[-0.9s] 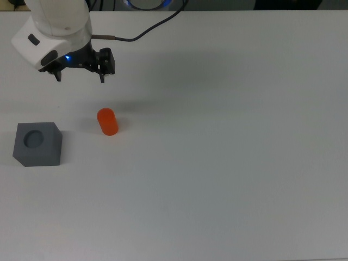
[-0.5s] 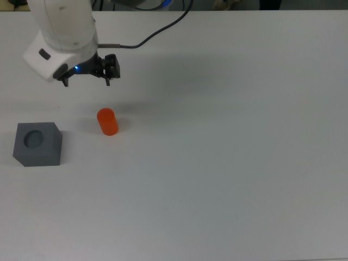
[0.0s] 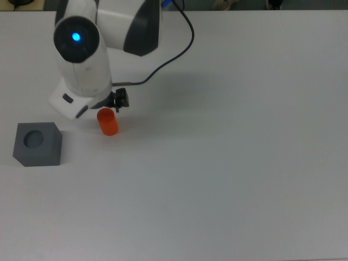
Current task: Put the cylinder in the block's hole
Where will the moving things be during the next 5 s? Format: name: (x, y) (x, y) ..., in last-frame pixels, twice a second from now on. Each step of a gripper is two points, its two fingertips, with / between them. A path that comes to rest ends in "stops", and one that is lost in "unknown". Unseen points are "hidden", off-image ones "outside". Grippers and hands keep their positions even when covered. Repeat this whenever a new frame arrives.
orange cylinder: (108, 122) (108, 122) (103, 124) (53, 112) (26, 118) (25, 123) (25, 128) (25, 133) (29, 131) stops
gripper: (83, 112)/(117, 110) (94, 118)/(122, 115) (98, 119)/(116, 117) (39, 99)/(60, 101) (15, 109)/(35, 113) (17, 113)/(37, 117) (19, 114)/(39, 118) (17, 123)/(37, 127) (20, 122)/(40, 126) (23, 118)/(45, 122) (7, 109)/(45, 116)

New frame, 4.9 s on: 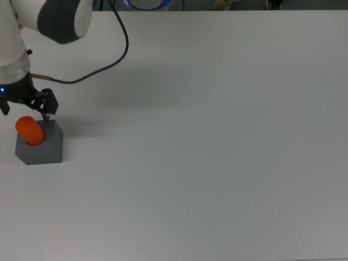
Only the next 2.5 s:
gripper: (12, 113)/(48, 119) (29, 87)/(69, 91) (57, 84)/(96, 85) (72, 80)/(112, 83) (86, 77)/(126, 79) (99, 77)/(139, 78)

